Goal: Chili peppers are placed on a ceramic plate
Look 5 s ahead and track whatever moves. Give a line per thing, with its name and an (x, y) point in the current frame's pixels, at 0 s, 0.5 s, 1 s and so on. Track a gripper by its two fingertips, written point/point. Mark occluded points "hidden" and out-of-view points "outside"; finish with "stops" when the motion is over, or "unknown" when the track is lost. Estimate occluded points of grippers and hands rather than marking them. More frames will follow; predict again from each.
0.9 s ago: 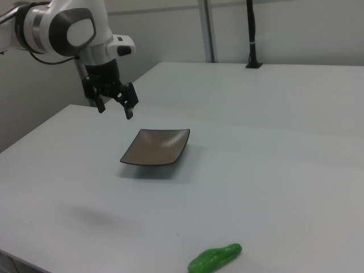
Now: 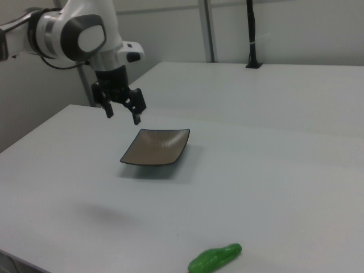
green chili pepper: (213, 259) (213, 259) (213, 259) (213, 259) (213, 259) (213, 259) (212, 259) (210, 259) (201, 232) (189, 199) (178, 166)
gripper: (137, 123)/(112, 117) (174, 146)/(151, 135) (198, 182)/(176, 168) (217, 217)/(195, 202) (225, 238)/(202, 224) (232, 258)/(207, 242) (227, 269)/(205, 254) (220, 267)/(211, 261) (220, 266)/(210, 259) (214, 231)/(204, 227) (189, 172)/(179, 169)

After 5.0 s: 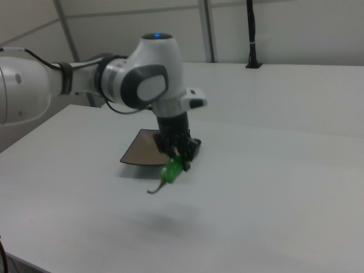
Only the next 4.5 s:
green chili pepper: (177, 164) (157, 146) (154, 138) (157, 140) (159, 141) (161, 144) (163, 147) stops
gripper: (187, 169)/(177, 166) (165, 151)/(156, 148) (162, 142)/(155, 137) (168, 142)/(162, 136) (165, 144)/(161, 138) (169, 144)/(157, 129) (156, 123)/(143, 109) (134, 110)/(119, 100) (128, 113)/(103, 109) (130, 114)/(103, 111)

